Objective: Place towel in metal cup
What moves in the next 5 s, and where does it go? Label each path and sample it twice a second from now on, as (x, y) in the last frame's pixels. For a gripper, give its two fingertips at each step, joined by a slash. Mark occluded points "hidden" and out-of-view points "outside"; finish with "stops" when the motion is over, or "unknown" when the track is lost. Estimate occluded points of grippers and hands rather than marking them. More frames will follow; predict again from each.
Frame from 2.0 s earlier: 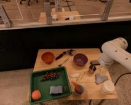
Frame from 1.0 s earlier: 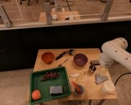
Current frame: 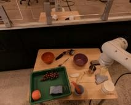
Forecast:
grey towel: (101, 79) (101, 79) (101, 79) (101, 79) (101, 79) (101, 78) (101, 76) (99, 69) (95, 66) (92, 67) (91, 71)
robot's right gripper: (101, 76)/(97, 61) (101, 77)/(98, 63) (101, 79)/(99, 66) (100, 82)/(99, 69) (100, 82)/(99, 73) (99, 80)/(99, 77) (100, 77)/(100, 75) (102, 69)/(102, 66) (97, 67)/(97, 64) (94, 71)/(93, 62) (93, 74)/(92, 62)

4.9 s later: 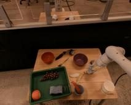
grey towel: (91, 70) (91, 76) (91, 79) (91, 79) (91, 79) (91, 79) (91, 80) (90, 80) (90, 81) (92, 78) (95, 66)
robot's right gripper: (93, 74)/(92, 62) (93, 73)/(93, 61) (96, 72)/(96, 60) (99, 77)/(98, 64) (100, 83)/(99, 69) (94, 87)/(93, 73) (91, 90)/(92, 76) (91, 86)/(92, 80) (92, 83)/(92, 83) (94, 80)/(94, 79) (99, 68)/(99, 67)

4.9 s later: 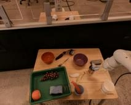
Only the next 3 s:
grey towel: (95, 67) (95, 63) (93, 65) (90, 66) (90, 66) (90, 67) (90, 67)
robot's right gripper: (98, 70)/(98, 69) (98, 66)/(99, 66) (94, 68)/(95, 68) (93, 69)/(93, 67) (92, 72)/(93, 63) (93, 74)/(93, 62) (93, 73)/(94, 61)

